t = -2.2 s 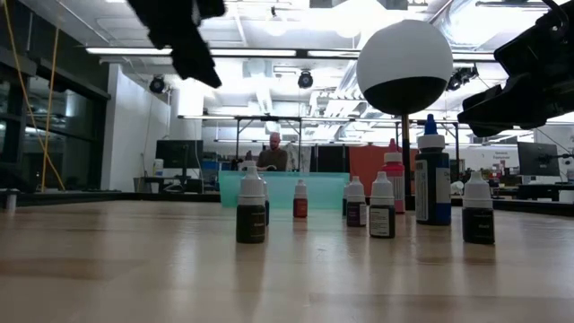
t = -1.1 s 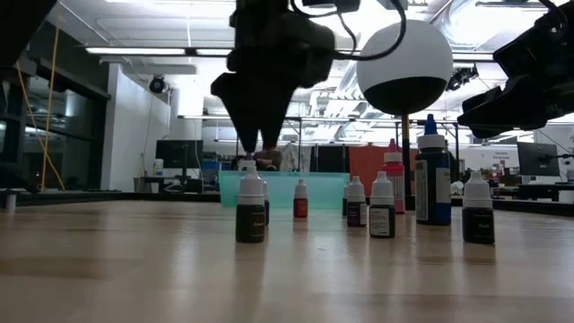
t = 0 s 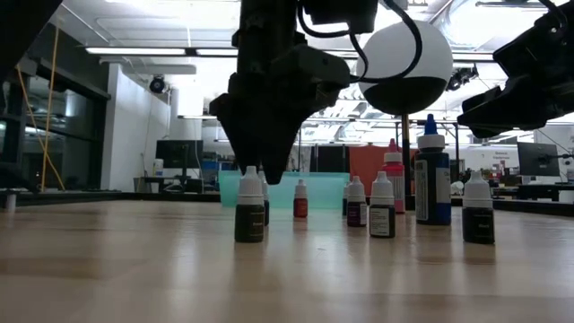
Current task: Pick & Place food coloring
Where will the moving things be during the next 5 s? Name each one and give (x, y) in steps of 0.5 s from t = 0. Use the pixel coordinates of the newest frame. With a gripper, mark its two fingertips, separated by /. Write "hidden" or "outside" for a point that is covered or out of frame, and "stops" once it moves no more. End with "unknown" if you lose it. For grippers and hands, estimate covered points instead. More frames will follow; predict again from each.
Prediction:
small blue food coloring bottle: (260, 200) (260, 200) (260, 200) (261, 200) (266, 125) (259, 117) (261, 140) (268, 164) (266, 179) (264, 189) (263, 195)
robot's left gripper: (252, 183)/(271, 185) (249, 191)/(267, 192) (253, 196)/(264, 197) (258, 195)/(261, 195) (264, 122)/(267, 121) (257, 114)/(259, 112) (257, 134)/(258, 133) (266, 161)/(268, 161) (266, 175)/(268, 175) (263, 188)/(265, 188) (266, 190)/(269, 191)

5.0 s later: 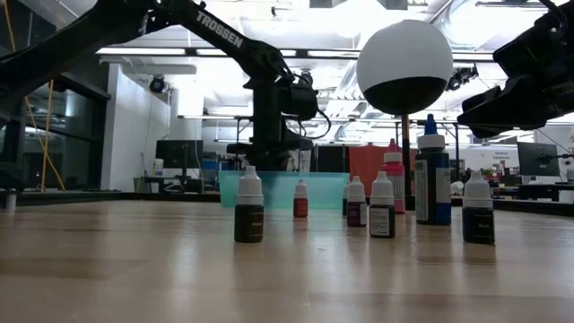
robot's left gripper: (266, 190)/(269, 191) (265, 190)/(268, 190) (263, 190)/(266, 190) (264, 190)/(267, 191) (261, 190)/(274, 191) (272, 178)/(287, 178) (276, 128)/(290, 123) (267, 80)/(276, 69) (200, 74)/(193, 54) (218, 129)/(198, 112) (261, 149)/(236, 136)

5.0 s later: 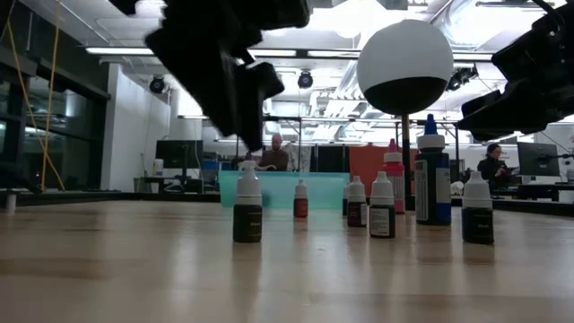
small dark green food coloring bottle: (248, 205) (247, 205) (231, 205) (231, 205) (237, 185) (253, 110) (267, 129) (282, 148) (279, 171) (276, 180) (269, 195)
robot's left gripper: (261, 149)/(236, 136) (255, 185)/(219, 180) (243, 206)/(204, 206) (246, 217)/(217, 219) (239, 215)/(228, 216) (264, 99)/(262, 93) (279, 98)/(282, 95) (281, 147)/(285, 146) (278, 177)/(282, 177) (277, 184)/(282, 184) (274, 192)/(279, 193)

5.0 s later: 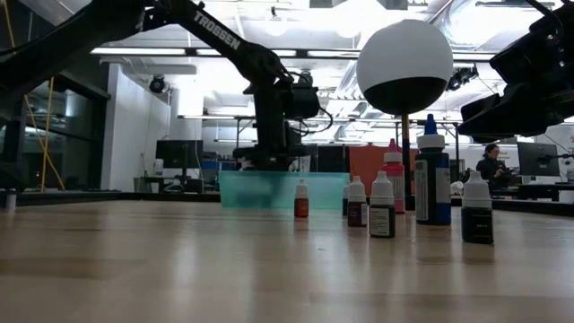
robot's left gripper: (274, 192)/(279, 193) (272, 192)/(279, 193) (271, 192)/(280, 193) (275, 169)/(284, 169) (283, 133)/(291, 132) (300, 71)/(304, 67) (291, 34)/(291, 33) (262, 29)/(262, 29) (223, 67)/(223, 67) (176, 31)/(176, 31) (148, 23)/(148, 23)

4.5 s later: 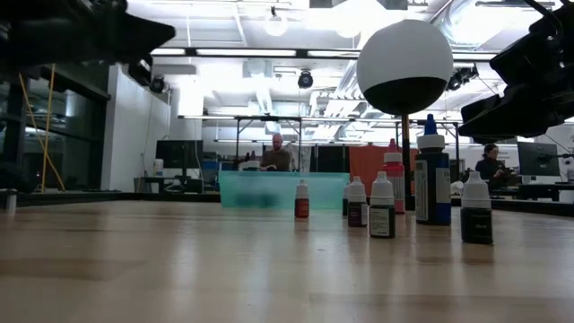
robot's left gripper: (176, 31)/(176, 31) (148, 23)/(148, 23) (131, 24)/(131, 24) (136, 55)/(136, 55) (135, 75)/(135, 75) (143, 91)/(143, 91) (148, 88)/(148, 88) stops
robot's right gripper: (461, 133)/(461, 133) (461, 133)/(461, 133) (461, 133)/(461, 133) (461, 133)/(461, 133) (461, 133)/(461, 133) (461, 133)/(461, 133) (461, 133)/(461, 133) (461, 133)/(461, 133) (461, 133)/(461, 133) (460, 130)/(460, 130) (458, 101)/(458, 101)

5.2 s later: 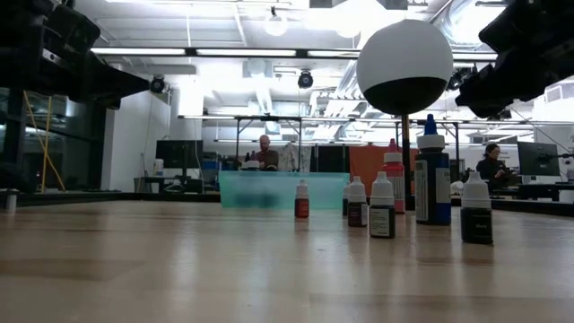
large pink food coloring bottle: (393, 178) (393, 178) (393, 178) (393, 178) (393, 178) (391, 174) (369, 127) (323, 103) (284, 90) (275, 119) (268, 142)
robot's right gripper: (458, 102)/(458, 102) (441, 117)/(431, 125) (399, 141)/(402, 148) (384, 158)/(391, 161) (385, 161)/(390, 163) (383, 157)/(386, 159) (365, 109)/(367, 113) (338, 67)/(339, 72) (273, 74)/(278, 78) (263, 108)/(271, 109) (265, 129)/(273, 130)

